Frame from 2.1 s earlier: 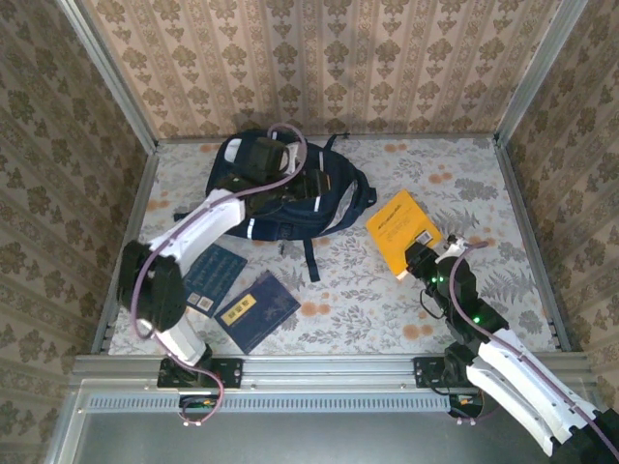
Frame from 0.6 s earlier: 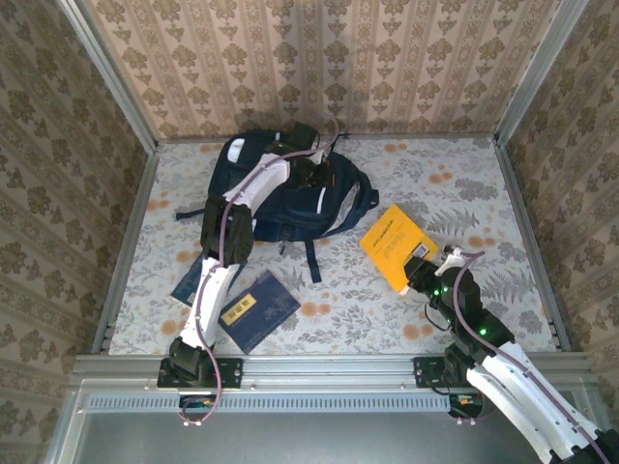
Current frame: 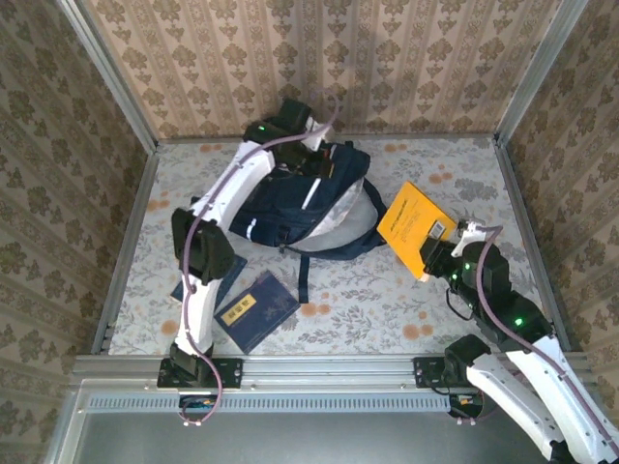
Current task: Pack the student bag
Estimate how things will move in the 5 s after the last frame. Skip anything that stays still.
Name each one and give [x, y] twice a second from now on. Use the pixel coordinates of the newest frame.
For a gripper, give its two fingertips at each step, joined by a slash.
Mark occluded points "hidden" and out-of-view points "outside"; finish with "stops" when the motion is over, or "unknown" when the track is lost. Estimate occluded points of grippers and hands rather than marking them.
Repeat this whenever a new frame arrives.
navy backpack: [302, 198] [303, 198] [311, 202] [314, 201] stops
yellow book: [417, 230] [378, 233] [363, 213] [357, 208] hidden hidden hidden hidden hidden hidden hidden
robot's left gripper: [330, 174]/[330, 174] [315, 158]/[315, 158] [320, 158]/[320, 158] [320, 152]/[320, 152] [327, 155]/[327, 155] [319, 149]/[319, 149] [318, 146]/[318, 146] [348, 171]/[348, 171] [338, 184]/[351, 180] [260, 236]/[276, 229] [224, 319]/[244, 304]
robot's right gripper: [425, 239]/[430, 240] [394, 236]/[397, 238] [371, 212]/[373, 216] [355, 213]/[357, 217] [315, 196]/[317, 199] [303, 182]/[315, 196] [338, 190]/[354, 203] [390, 218]/[406, 228] [380, 231]/[400, 237] [325, 246]/[344, 241] [279, 273]/[293, 265]

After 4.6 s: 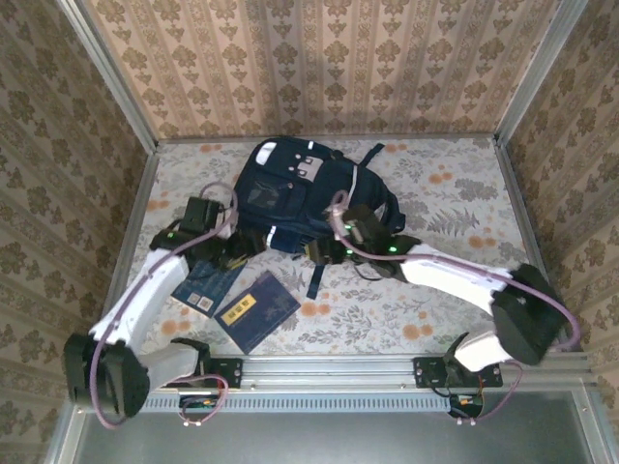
navy book with yellow label: [257, 311] [257, 311] [280, 307] [306, 303] [315, 301] [315, 301] [310, 301] [313, 294] [316, 279] [316, 269] [302, 240]
robot's left gripper: [246, 257]/[264, 247] [222, 327]/[242, 312] [234, 333]/[251, 321] [280, 295]/[299, 288] [276, 299]/[296, 293] [274, 303]/[293, 297] [275, 303]/[291, 298] [270, 300]/[289, 295] [289, 289]/[309, 303] [300, 283]/[311, 297] [297, 276]/[297, 277]
robot's right gripper: [310, 249]/[327, 243] [278, 276]/[292, 267] [294, 281]/[309, 271] [316, 275]/[333, 268] [341, 280]/[359, 275] [337, 291]/[355, 288] [327, 289]/[338, 289] [338, 282]/[339, 282] [338, 272]/[339, 272] [336, 268]/[336, 269] [344, 244]/[355, 255]

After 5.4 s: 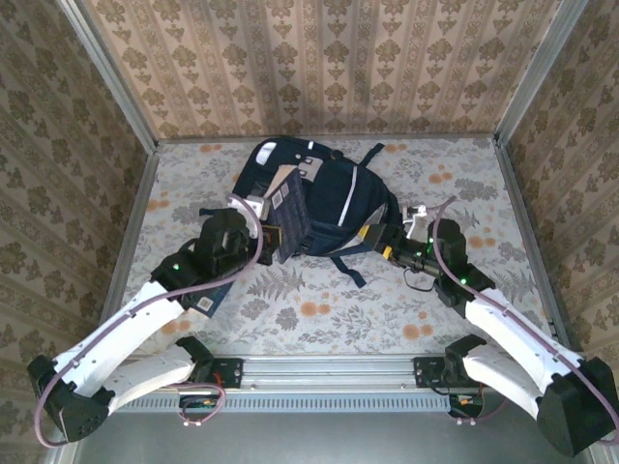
navy book with yellow label: [288, 214] [325, 201] [334, 207] [338, 206] [342, 205] [387, 220] [419, 230] [420, 237] [417, 241] stops
robot's left gripper: [278, 231]/[278, 231] [308, 218]/[308, 218] [313, 225]/[313, 225] [324, 230]/[324, 231] [322, 226]/[325, 231] [301, 208]/[319, 227] [332, 185]/[345, 188] [341, 194]/[353, 193] [351, 200]/[359, 199] [359, 199]/[359, 199] [338, 181]/[339, 181]
robot's right gripper: [360, 231]/[370, 239] [348, 214]/[356, 225] [348, 182]/[355, 202] [337, 203]/[346, 218] [344, 213]/[346, 215] [395, 228]/[397, 230] [424, 241]/[427, 242] [421, 251]/[424, 252] stops

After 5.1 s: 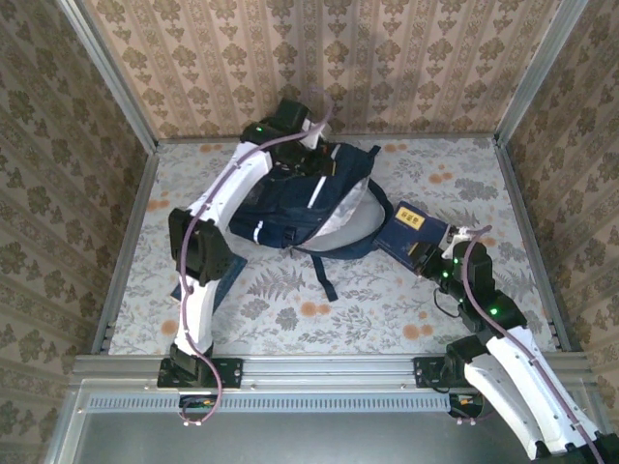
navy backpack: [311, 200] [309, 200] [306, 200] [305, 197] [297, 197] [298, 194] [302, 198] [309, 201] stops
navy book with yellow label: [412, 239] [376, 222] [339, 205] hidden hidden hidden hidden hidden hidden hidden hidden
robot's left gripper: [332, 173]/[332, 173] [305, 159]/[305, 159] [305, 158]/[305, 158] [310, 148]/[310, 148] [308, 144]/[308, 144] [297, 141]/[297, 141] [315, 153]/[315, 153] [356, 193]/[360, 191] [291, 191]/[305, 185] [193, 257]/[213, 235] [183, 271]/[201, 249]
robot's right gripper: [413, 247]/[416, 248] [375, 235]/[377, 236] [341, 214]/[343, 215] [284, 199]/[286, 201] [266, 183]/[275, 192] [297, 188]/[311, 201] [349, 200]/[369, 209] [378, 220]/[402, 225] [364, 230]/[388, 228] [332, 244]/[355, 236] [316, 261]/[337, 250]

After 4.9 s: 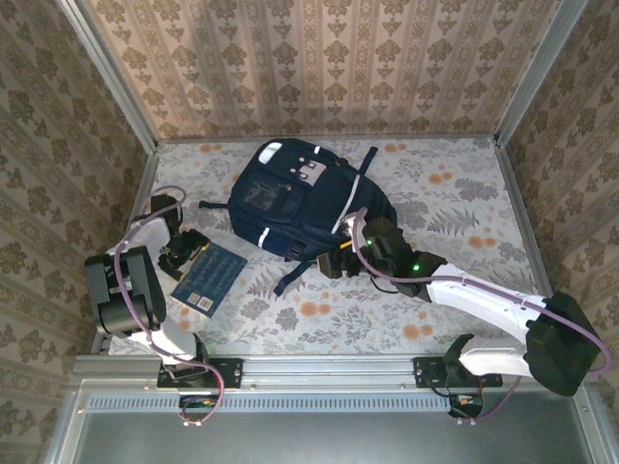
teal-blue book with barcode: [209, 279] [217, 282] [241, 285] [262, 287] [264, 286] [265, 286] [265, 288] [265, 290] [267, 278] [271, 257] [274, 236]
robot's left gripper: [184, 272]/[202, 249] [192, 276]/[208, 254] [217, 287]/[232, 266] [230, 292]/[244, 274] [241, 288]/[251, 277] [242, 289]/[248, 283] [242, 289]/[247, 284] [243, 291]/[248, 286] [242, 302]/[246, 299] [236, 303]/[248, 292] [248, 255]/[263, 243]
robot's right gripper: [319, 258]/[341, 248] [302, 271]/[322, 259] [268, 280]/[285, 274] [270, 268]/[285, 266] [274, 274]/[289, 272] [268, 267]/[283, 269] [268, 266]/[282, 269] [271, 279]/[287, 274] [265, 282]/[278, 282] [273, 280]/[275, 280] [288, 227]/[289, 227]

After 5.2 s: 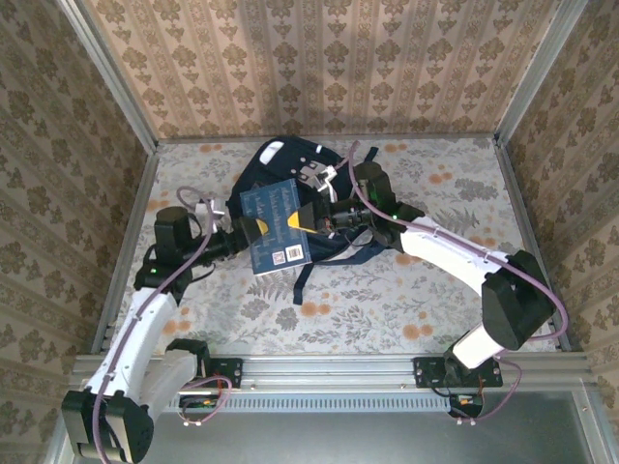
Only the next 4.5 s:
teal-blue book with barcode: [276, 227] [278, 217] [280, 206] [283, 197] [285, 191] [280, 191] [356, 194] [405, 203] [413, 219] [421, 235]
robot's left gripper: [255, 237]/[266, 227] [268, 220]/[269, 218] [282, 221]/[283, 222] [273, 197]/[273, 196] [274, 195]/[274, 194] [270, 196]/[271, 195] [272, 196]/[289, 186] [324, 199]/[342, 198] [347, 209]/[359, 210] [354, 212]/[360, 212]
robot's right gripper: [289, 223]/[290, 224] [297, 218]/[298, 219] [311, 218]/[314, 220] [316, 218]/[322, 224] [305, 201]/[307, 206] [297, 202]/[297, 203] [348, 205]/[350, 206] [415, 220]/[418, 221] [429, 243]/[433, 244] [427, 246]/[430, 247]

